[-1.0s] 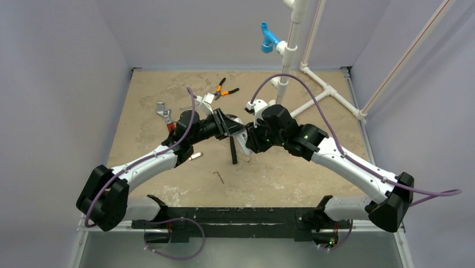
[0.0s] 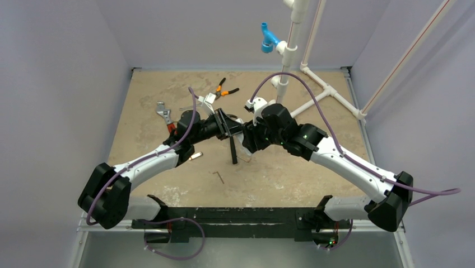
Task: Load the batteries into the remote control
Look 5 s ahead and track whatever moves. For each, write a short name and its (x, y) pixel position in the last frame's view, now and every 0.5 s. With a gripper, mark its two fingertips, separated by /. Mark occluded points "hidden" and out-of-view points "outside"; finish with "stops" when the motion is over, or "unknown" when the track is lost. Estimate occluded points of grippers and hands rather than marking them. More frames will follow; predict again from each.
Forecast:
robot's right gripper: (244, 143)/(254, 136) (247, 136)/(259, 130) (255, 135)/(265, 134) (253, 139)/(260, 138) (251, 143)/(258, 143) (251, 143)/(257, 142) (251, 143)/(256, 142) (257, 136)/(266, 133) (252, 141)/(257, 138) (251, 142)/(254, 139) (249, 143)/(250, 141)

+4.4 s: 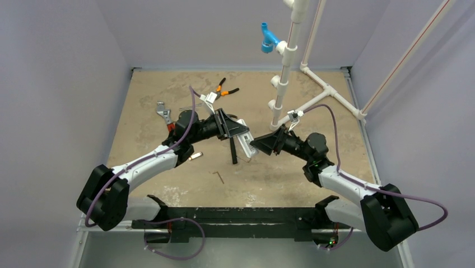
white remote control: (246, 138) (246, 138) (247, 137) (247, 136) (250, 136) (257, 141) (264, 149) hidden hidden hidden (263, 155)
robot's left gripper: (247, 129)/(248, 128) (248, 127)/(249, 127) (248, 127)/(250, 127) (249, 126)/(250, 125) (243, 126)/(253, 124) (232, 124)/(246, 123) (232, 127)/(246, 125) (232, 127)/(245, 124) (222, 122)/(234, 116) stops
robot's right gripper: (251, 142)/(254, 139) (249, 143)/(250, 141) (247, 144)/(247, 143) (247, 143)/(247, 142) (249, 142)/(250, 141) (260, 139)/(263, 138) (264, 158)/(269, 156) (269, 158)/(274, 156) (268, 158)/(273, 156) (266, 159)/(273, 157) (256, 159)/(274, 152)

